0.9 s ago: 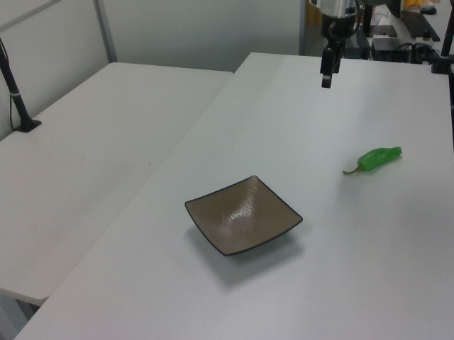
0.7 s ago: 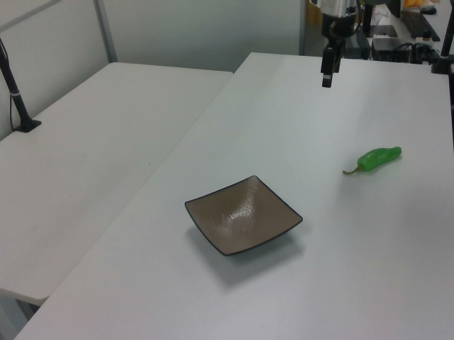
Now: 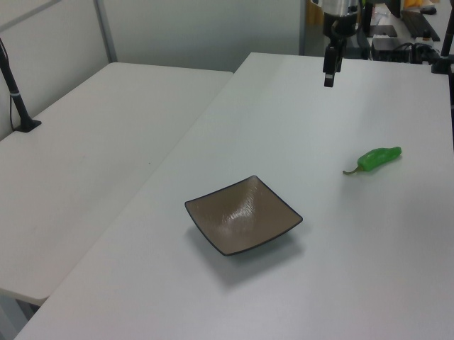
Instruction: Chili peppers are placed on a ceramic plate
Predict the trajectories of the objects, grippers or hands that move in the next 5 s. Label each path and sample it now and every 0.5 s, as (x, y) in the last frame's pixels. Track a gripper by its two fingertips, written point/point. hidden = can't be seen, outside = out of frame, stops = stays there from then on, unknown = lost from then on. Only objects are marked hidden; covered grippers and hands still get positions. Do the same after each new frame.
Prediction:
green chili pepper: (377, 159) (377, 159) (377, 159) (377, 159) (377, 159) (377, 159) (376, 158) (375, 157) (356, 140) (330, 125) (294, 141)
gripper: (337, 73)/(330, 87) (338, 80)/(342, 94) (352, 95)/(364, 108) (364, 120)/(378, 133) (366, 140)/(381, 153) (362, 151)/(376, 164) (366, 158)/(373, 165) (366, 157)/(373, 163) (349, 139)/(354, 145) (321, 118)/(322, 123) (293, 130)/(291, 134)

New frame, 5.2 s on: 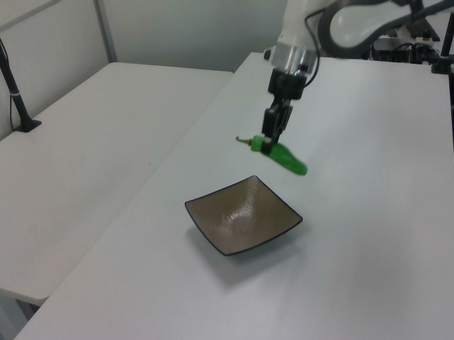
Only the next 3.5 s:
green chili pepper: (277, 154) (252, 197) (243, 209) stops
gripper: (273, 149)/(268, 152) (251, 190)/(241, 192) (255, 185)/(234, 188) (289, 166)/(273, 180) (328, 121)/(323, 142) (338, 83)/(331, 101) (349, 68)/(342, 82) (349, 69)/(342, 83)

